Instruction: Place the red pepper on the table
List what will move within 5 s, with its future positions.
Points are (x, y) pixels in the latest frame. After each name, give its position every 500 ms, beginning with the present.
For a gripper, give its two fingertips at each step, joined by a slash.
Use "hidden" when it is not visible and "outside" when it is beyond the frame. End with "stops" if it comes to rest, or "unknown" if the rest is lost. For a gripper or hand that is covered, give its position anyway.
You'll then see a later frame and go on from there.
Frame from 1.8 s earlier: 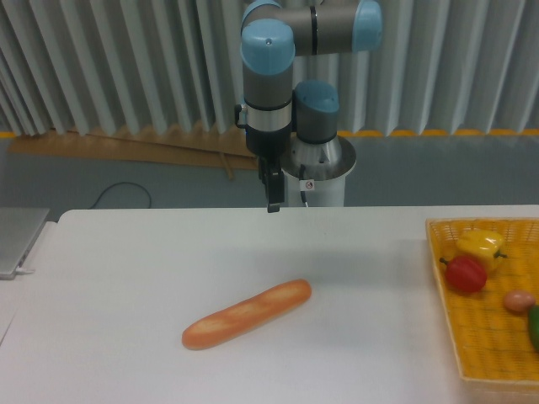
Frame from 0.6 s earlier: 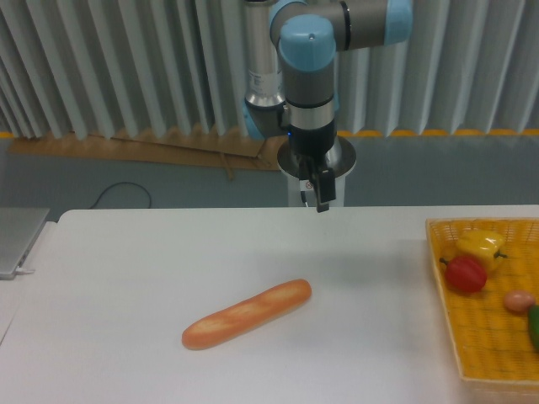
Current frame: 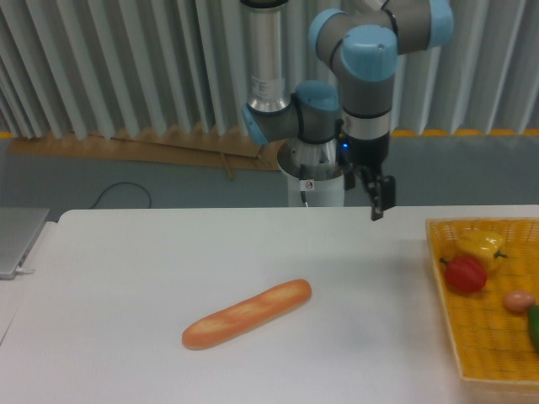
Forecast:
robot gripper: (376, 219)/(349, 189) (400, 224)/(370, 196) (422, 222)/(390, 194) (444, 220)/(411, 191) (463, 230)/(428, 201) (477, 255)/(442, 224) (469, 279)/(447, 242) (457, 286)/(442, 250) (483, 277)/(463, 242) (485, 281)/(466, 246) (486, 286)/(469, 250)

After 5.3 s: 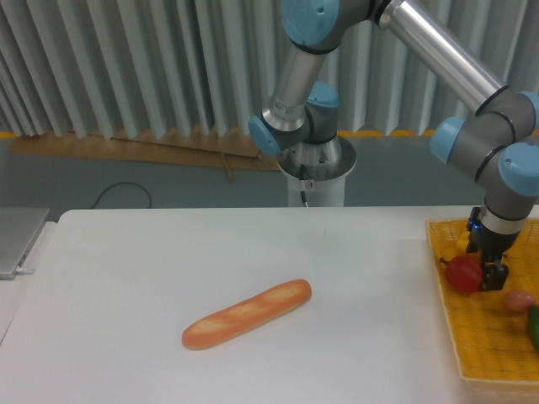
red pepper: (465, 274) (465, 276) (465, 279) (465, 281) (466, 282) (467, 282) (468, 283) (476, 289) (479, 288) stops
yellow pepper: (480, 250) (480, 250) (479, 251) (478, 252) (478, 252) (479, 252) (479, 252) (479, 252) (482, 250) (488, 248) (493, 250)
robot gripper: (488, 290)/(472, 252) (487, 291)/(472, 255) (486, 292)/(472, 260) (485, 294)/(472, 265) (486, 291)/(472, 263) (485, 290)/(470, 261) (481, 303)/(465, 269) (481, 306)/(466, 272) (490, 300)/(474, 270) (506, 294)/(485, 261) (505, 299)/(484, 265)

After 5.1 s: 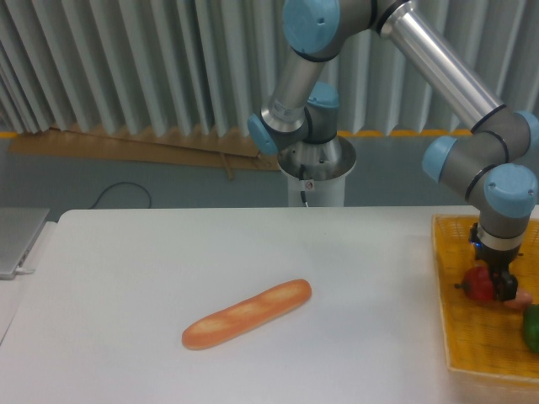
red pepper: (481, 284) (481, 284) (480, 284) (482, 274) (467, 266) (439, 263) (396, 264) (355, 270) (338, 277) (337, 283) (338, 283)
robot gripper: (504, 300)/(483, 266) (500, 301)/(480, 271) (496, 300)/(478, 274) (498, 289)/(478, 265) (484, 281)/(465, 257) (457, 276)/(437, 253) (416, 275)/(394, 253) (376, 281)/(354, 258) (357, 288)/(336, 265) (357, 294)/(335, 271) (360, 296)/(338, 272)

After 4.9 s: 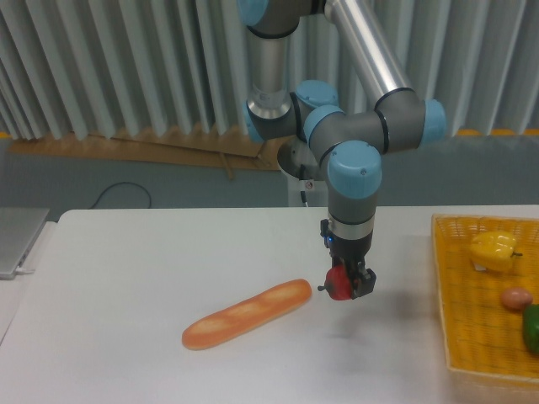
red pepper: (340, 283) (320, 288) (373, 328) (411, 350) (418, 355) stops
robot gripper: (360, 295)/(339, 273) (363, 297)/(338, 263) (365, 294)/(338, 259) (367, 294)/(339, 258) (364, 283)/(337, 248) (356, 268)/(331, 234) (333, 251)/(311, 219) (317, 240)/(298, 208) (313, 233)/(293, 203) (297, 224)/(277, 193) (285, 220)/(270, 191)

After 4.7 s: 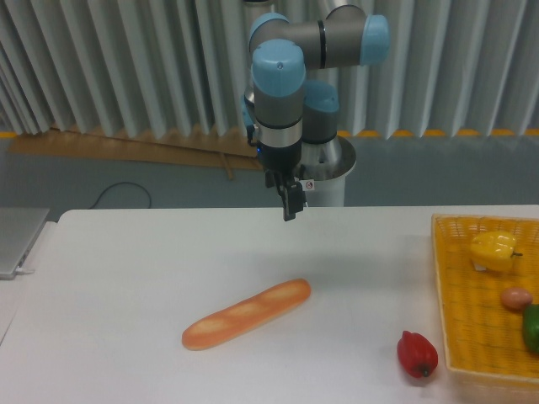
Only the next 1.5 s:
robot gripper: (290, 219)/(270, 189) (282, 220)/(270, 192) (283, 219)/(272, 191) (277, 215)/(269, 189)

